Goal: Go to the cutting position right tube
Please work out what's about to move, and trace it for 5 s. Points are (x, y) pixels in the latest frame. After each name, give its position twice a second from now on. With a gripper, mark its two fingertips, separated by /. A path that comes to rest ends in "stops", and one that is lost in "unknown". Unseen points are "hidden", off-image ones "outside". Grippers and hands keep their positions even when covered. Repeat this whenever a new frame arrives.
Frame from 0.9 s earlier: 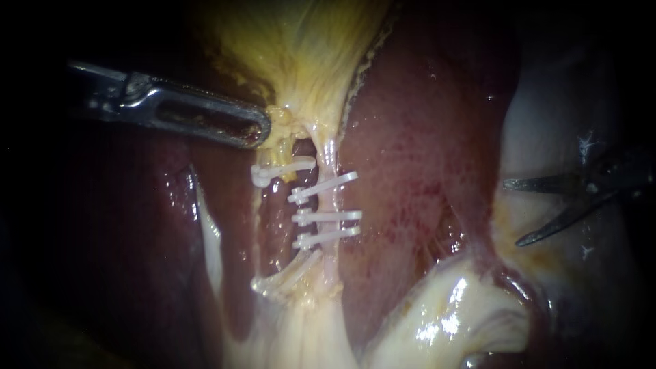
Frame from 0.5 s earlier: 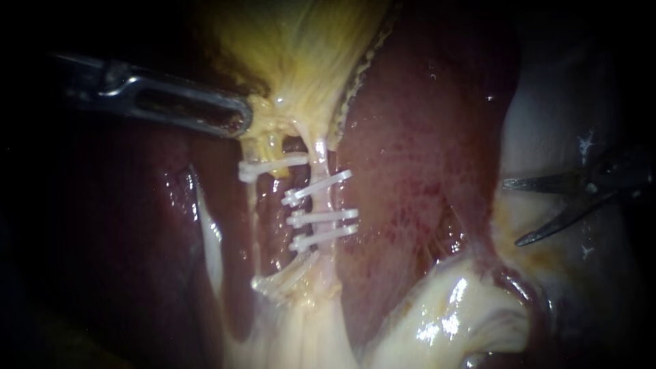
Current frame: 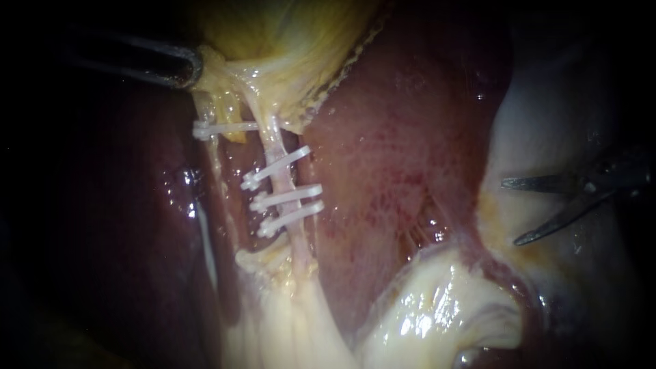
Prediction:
pale pink tube with three white clips: (286, 195) (287, 197) (288, 198) (290, 199) (291, 199) (292, 200) (292, 201) (291, 202) (279, 203) (267, 206) (261, 208)
left gripper: (202, 64)/(199, 74) (204, 68)/(201, 78) (206, 71)/(203, 81) (208, 72)/(205, 83) (210, 73)/(207, 84) (211, 74)/(208, 85) (212, 75)/(209, 85) stops
right gripper: (501, 182)/(514, 243) (483, 175)/(493, 237) (423, 169)/(432, 227) (373, 166)/(380, 219) (334, 167)/(337, 216) (309, 170)/(307, 215) (291, 174)/(288, 215) (273, 179)/(273, 218) (243, 186)/(252, 223) (214, 192)/(235, 229) (198, 194)/(227, 237)

